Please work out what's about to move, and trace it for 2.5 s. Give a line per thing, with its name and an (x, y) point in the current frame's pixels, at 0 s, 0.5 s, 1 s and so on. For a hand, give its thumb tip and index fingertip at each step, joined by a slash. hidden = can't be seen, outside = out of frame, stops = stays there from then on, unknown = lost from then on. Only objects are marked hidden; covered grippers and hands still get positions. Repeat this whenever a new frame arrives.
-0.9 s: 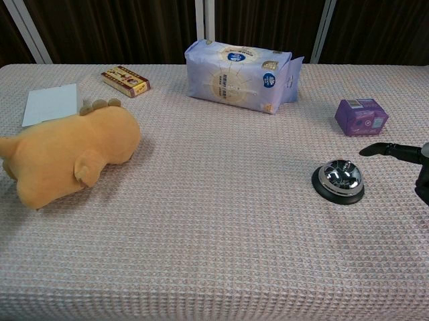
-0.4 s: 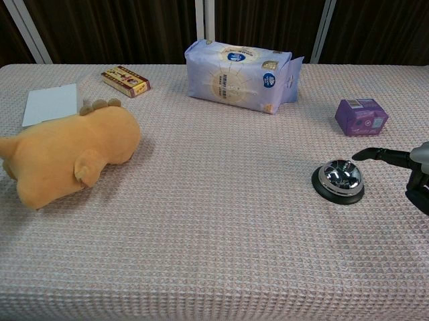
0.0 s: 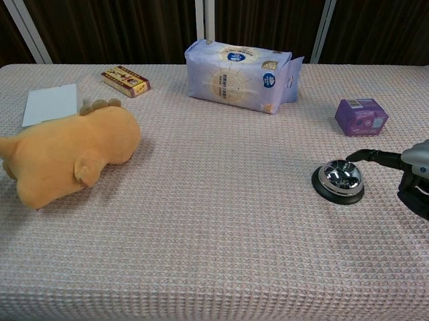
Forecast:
right robot hand: (428, 217)/(347, 159) (428, 215)/(347, 155) (428, 226)/(345, 161) (427, 225)/(344, 161) (427, 227)/(344, 162) (428, 177)/(389, 116)

